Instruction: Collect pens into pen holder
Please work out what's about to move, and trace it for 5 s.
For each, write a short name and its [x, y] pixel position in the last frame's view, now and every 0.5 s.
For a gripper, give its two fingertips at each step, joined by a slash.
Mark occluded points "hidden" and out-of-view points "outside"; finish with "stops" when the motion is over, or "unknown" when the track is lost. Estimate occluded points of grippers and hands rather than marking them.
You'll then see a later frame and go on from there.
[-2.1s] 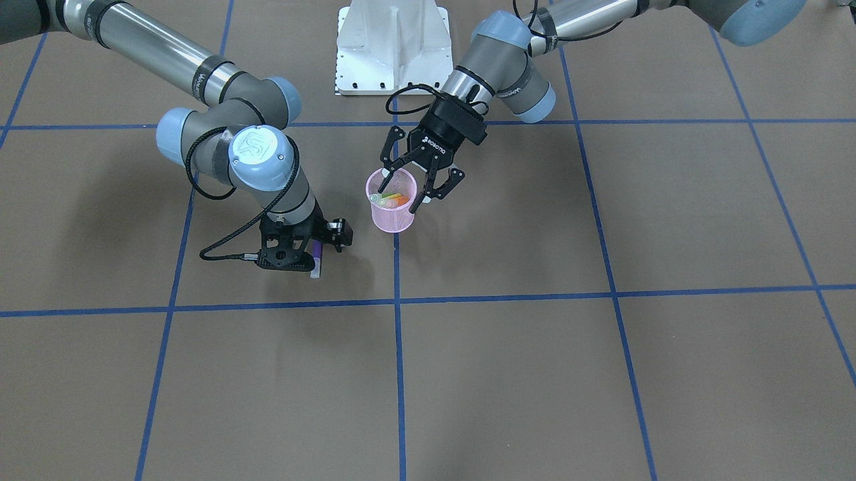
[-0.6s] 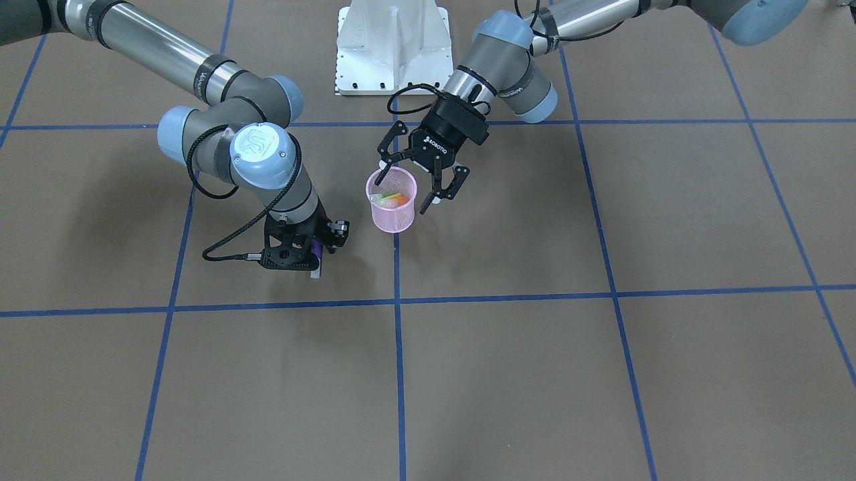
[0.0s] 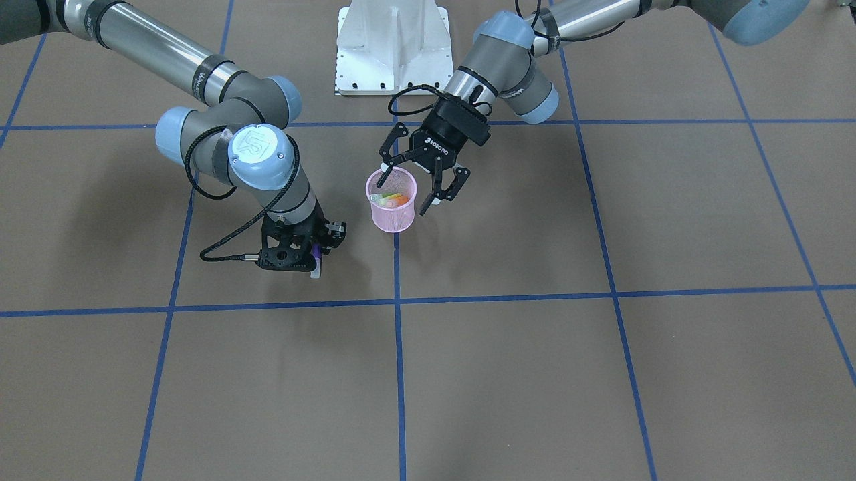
purple pen with clear cap: [317, 259] [317, 259] [318, 259] [323, 255] [350, 233] [376, 211] [400, 191] [410, 181] [407, 183] stops
robot's left gripper: [417, 214]/[378, 189] [415, 214]/[379, 191] [426, 224]/[388, 199] [504, 253]/[466, 228] [613, 267]/[576, 247] [646, 267]/[608, 249] [653, 272]/[615, 255] [657, 274]/[619, 258] [661, 276]/[620, 259] stops
robot's right gripper: [330, 254]/[310, 254] [325, 254]/[317, 254] [322, 257]/[313, 256] [331, 250]/[322, 251] [356, 250]/[345, 253] [403, 218]/[394, 224] [426, 192]/[417, 198] [423, 191]/[414, 197] [417, 198]/[409, 204] stops

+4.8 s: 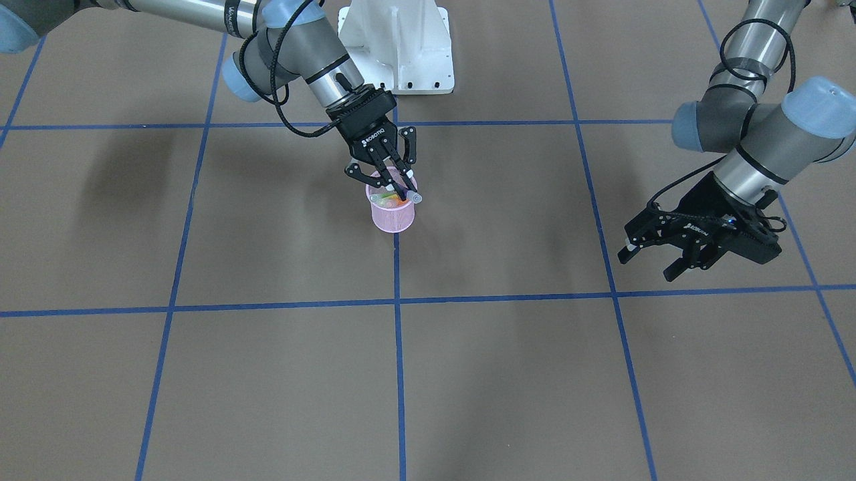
robot's left gripper: [663, 278]/[621, 261] [662, 279]/[620, 262] [666, 281]/[623, 265] [689, 285]/[645, 270] [771, 288]/[722, 270] outside/[811, 258] outside outside outside outside outside
robot's right gripper: [417, 196]/[410, 201] [419, 191]/[408, 199] [431, 167]/[394, 195] [414, 160]/[368, 194] [300, 184]/[241, 214] [106, 211]/[37, 234] outside outside outside outside outside

